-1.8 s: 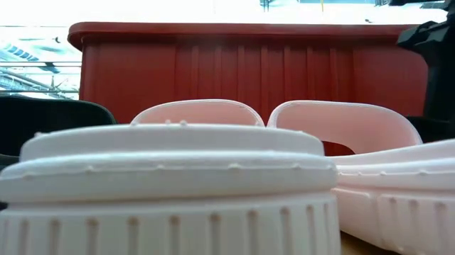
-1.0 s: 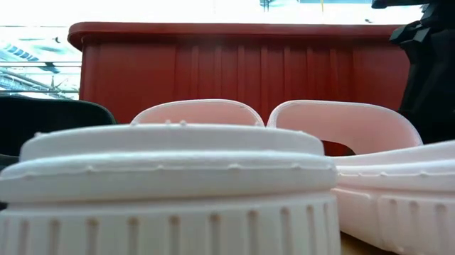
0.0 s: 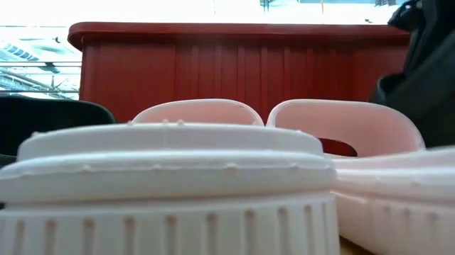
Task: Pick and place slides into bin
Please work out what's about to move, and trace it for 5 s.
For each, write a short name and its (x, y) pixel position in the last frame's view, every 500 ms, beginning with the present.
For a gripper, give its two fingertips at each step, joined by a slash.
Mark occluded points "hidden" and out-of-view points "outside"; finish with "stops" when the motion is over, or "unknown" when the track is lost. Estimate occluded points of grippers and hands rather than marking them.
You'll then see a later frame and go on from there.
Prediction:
black slide sandal: (429, 106) (397, 30) hidden hidden hidden hidden hidden (252, 4) (267, 9) (282, 25) hidden
black robot gripper: (398, 99)/(411, 105) outside outside outside outside outside outside outside outside outside (299, 60)/(307, 60)

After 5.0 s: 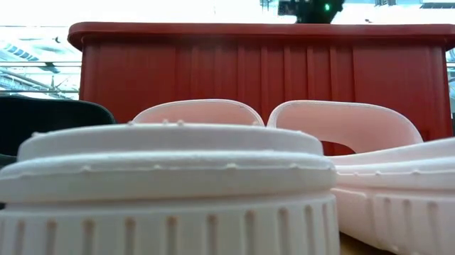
black robot gripper: (299, 60)/(307, 60) (309, 81)/(318, 81) (311, 85)/(320, 85) (313, 89)/(321, 89) (313, 91)/(321, 91) (311, 92)/(324, 92) (308, 90)/(331, 90) (311, 80)/(338, 80) (304, 57)/(332, 59) outside outside

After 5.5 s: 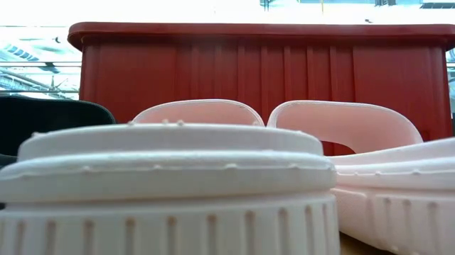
pink slide sandal: (375, 174) (375, 174) (375, 174) (375, 174) (375, 174) (375, 174) (375, 174) (375, 174) (373, 151) (370, 124) (369, 106)
pink slide sandal: (172, 184) (172, 184) (172, 184) (172, 184) (172, 184) (172, 184) (172, 184) (172, 184) (162, 184) (150, 185) (138, 183)
black slide sandal: (57, 153) (57, 153) (57, 153) (57, 153) (57, 153) (57, 153) (57, 153) (57, 153) (51, 154) (44, 156) (43, 156)
black robot gripper: outside outside outside outside outside outside outside (343, 106)/(375, 115) (325, 116)/(345, 125) (308, 120)/(318, 125) (322, 103)/(331, 108)

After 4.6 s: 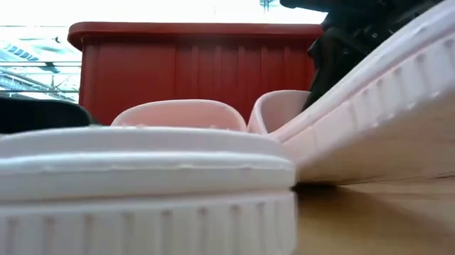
pink slide sandal: (370, 119) (368, 103) (307, 18) hidden hidden (235, 3) hidden hidden hidden hidden hidden
pink slide sandal: (148, 185) (135, 183) stops
black robot gripper: (304, 120)/(313, 125) (327, 99)/(336, 104) outside outside outside outside outside outside (273, 65)/(281, 65) (258, 87)/(267, 87) (255, 102)/(263, 102)

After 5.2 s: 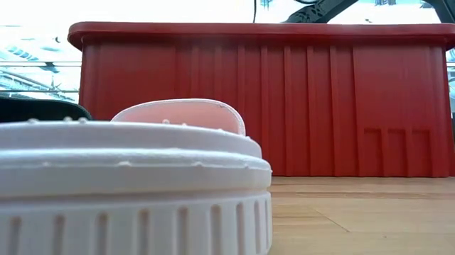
black robot gripper: (256, 106)/(264, 106) (257, 107)/(266, 107) (255, 108)/(269, 108) (251, 108)/(274, 108) (247, 103)/(274, 103) (245, 80)/(272, 80) outside outside outside outside outside

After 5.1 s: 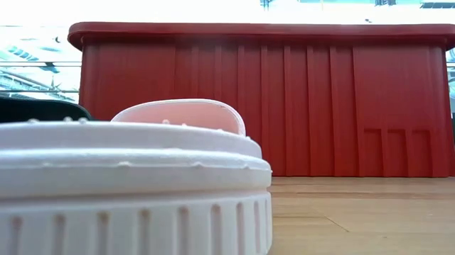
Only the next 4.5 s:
pink slide sandal: (135, 183) (135, 183) (135, 183) (137, 183) (141, 184) (145, 184) (161, 150) (181, 139) (183, 160) (182, 96)
black robot gripper: outside outside (222, 34)/(208, 41) (221, 53)/(209, 59) (220, 85)/(210, 89) (220, 118)/(210, 118) (221, 117)/(213, 119) (214, 118)/(207, 121) (208, 129)/(199, 132) (201, 87)/(193, 90)

